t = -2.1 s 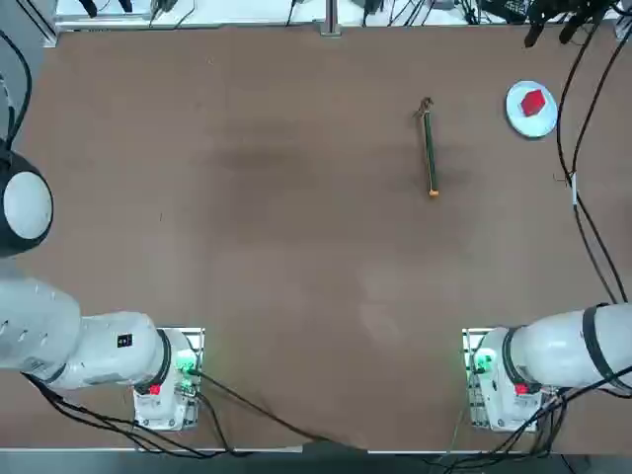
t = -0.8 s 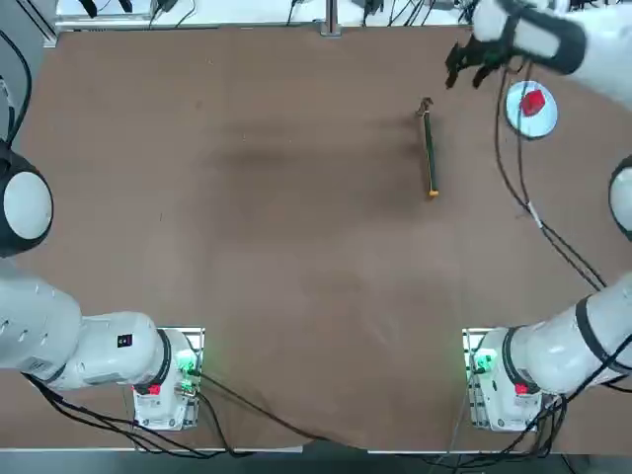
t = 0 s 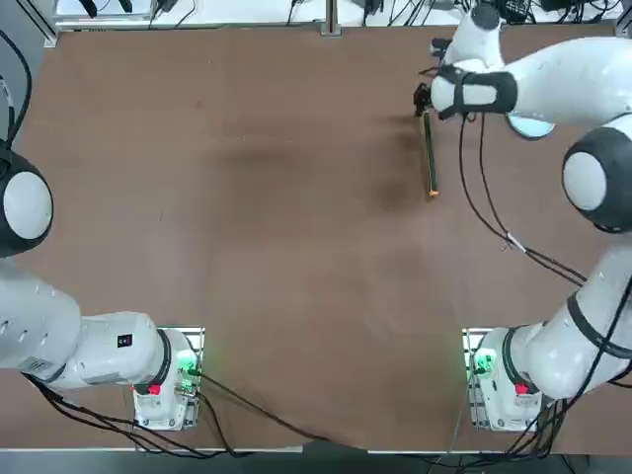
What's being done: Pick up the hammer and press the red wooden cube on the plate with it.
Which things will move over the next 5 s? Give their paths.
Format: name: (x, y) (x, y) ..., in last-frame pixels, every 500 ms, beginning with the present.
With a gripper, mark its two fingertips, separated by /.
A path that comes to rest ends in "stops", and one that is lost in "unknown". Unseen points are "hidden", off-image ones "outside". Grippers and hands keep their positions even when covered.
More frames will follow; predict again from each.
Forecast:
small hammer with green handle: (430, 147) (430, 147) (432, 143) (436, 135) (513, 98) (561, 105) (552, 121) (550, 120) (551, 124) (552, 122) (556, 121)
right gripper: (417, 114)/(438, 114) (416, 121)/(434, 121) (423, 120)/(433, 120) (431, 113)/(439, 113) (505, 69)/(512, 69) (549, 81)/(558, 81) (542, 99)/(550, 99) (541, 97)/(549, 97) (541, 101)/(550, 101) (543, 98)/(551, 98) (545, 96)/(554, 96)

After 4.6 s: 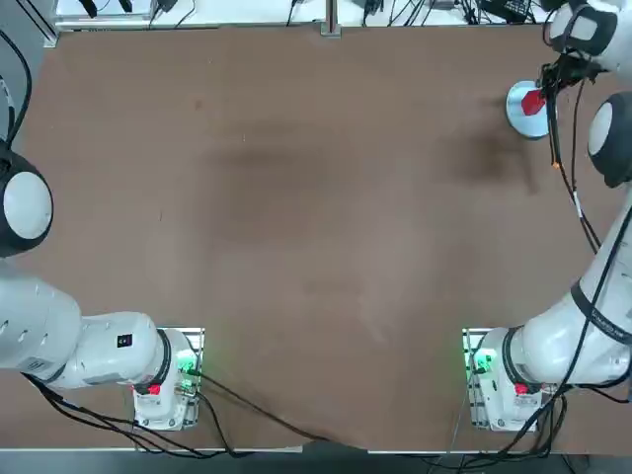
small hammer with green handle: (552, 121) (557, 121) (536, 115) (515, 109) (488, 114) (454, 132) (421, 149) stops
right gripper: (543, 96)/(552, 96) (545, 96)/(554, 96) (523, 89)/(532, 88) (502, 82)/(511, 81) (476, 88)/(484, 87) (445, 108)/(454, 107) (415, 127)/(424, 127) (414, 128)/(426, 128) (409, 120)/(432, 120) (436, 84)/(460, 85) (476, 65)/(504, 63)

